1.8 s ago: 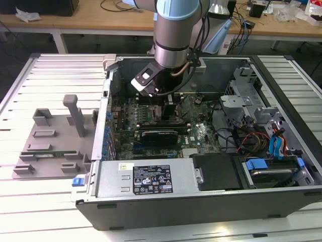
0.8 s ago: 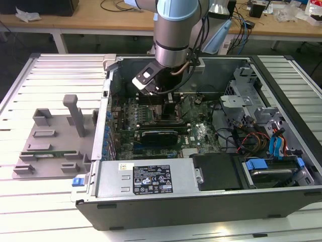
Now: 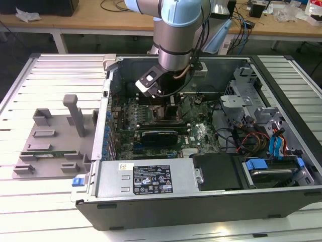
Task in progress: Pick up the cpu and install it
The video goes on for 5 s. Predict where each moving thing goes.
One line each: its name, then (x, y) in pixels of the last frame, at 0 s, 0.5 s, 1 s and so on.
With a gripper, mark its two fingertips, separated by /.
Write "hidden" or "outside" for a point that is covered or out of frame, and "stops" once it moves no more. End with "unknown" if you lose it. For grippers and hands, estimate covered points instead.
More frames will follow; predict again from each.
gripper: (166, 120)/(164, 110) (166, 121)/(164, 110) (166, 121)/(164, 111) (166, 121)/(164, 109) (167, 121)/(164, 109) (167, 121)/(165, 109) (168, 120)/(165, 109) (168, 119)/(165, 107) (168, 117)/(166, 106) (163, 115)/(163, 114) (166, 116)/(166, 116)

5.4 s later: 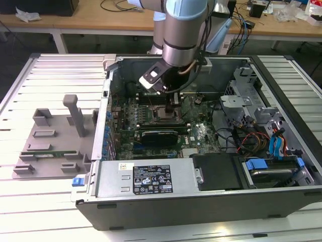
gripper: (168, 114)/(168, 114) (169, 107)/(169, 107) (170, 100)/(170, 100) (170, 97)/(170, 97) (170, 97)/(170, 97) (173, 97)/(173, 97) (180, 97)/(180, 97) (186, 97)/(186, 96) (190, 97)/(190, 96) (197, 100)/(197, 100) (197, 103)/(197, 103)

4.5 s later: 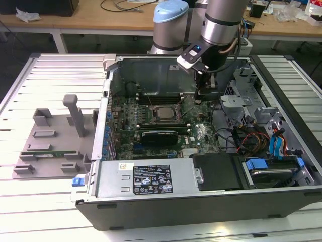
metal CPU socket retention frame: (186, 105) (186, 105) (186, 105) (186, 105) (185, 105) (183, 105) (181, 105) (179, 104) (177, 104) (172, 107) (166, 112)
gripper: (197, 100)/(197, 100) (197, 103)/(197, 103) (196, 104)/(196, 103) (196, 104)/(196, 103) (194, 104)/(194, 104) (192, 104)/(192, 104) (190, 104)/(190, 104) (187, 104)/(187, 104) (184, 104)/(184, 104) (182, 104)/(182, 104) (181, 104)/(181, 104)

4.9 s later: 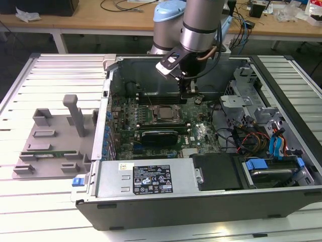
gripper: (181, 104)/(181, 104) (180, 104)/(180, 104) (176, 106)/(176, 106) (174, 107)/(174, 106) (174, 107)/(174, 107) (173, 108)/(173, 108) (173, 109)/(173, 109) (167, 111)/(167, 111) (160, 113)/(160, 112) (158, 113)/(158, 113) (158, 114)/(158, 114)

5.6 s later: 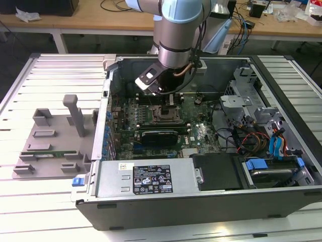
gripper: (164, 114)/(164, 114) (166, 113)/(166, 113) (167, 108)/(167, 108) (167, 105)/(167, 105) (168, 103)/(168, 103) (168, 101)/(168, 101) (168, 100)/(168, 100) stops

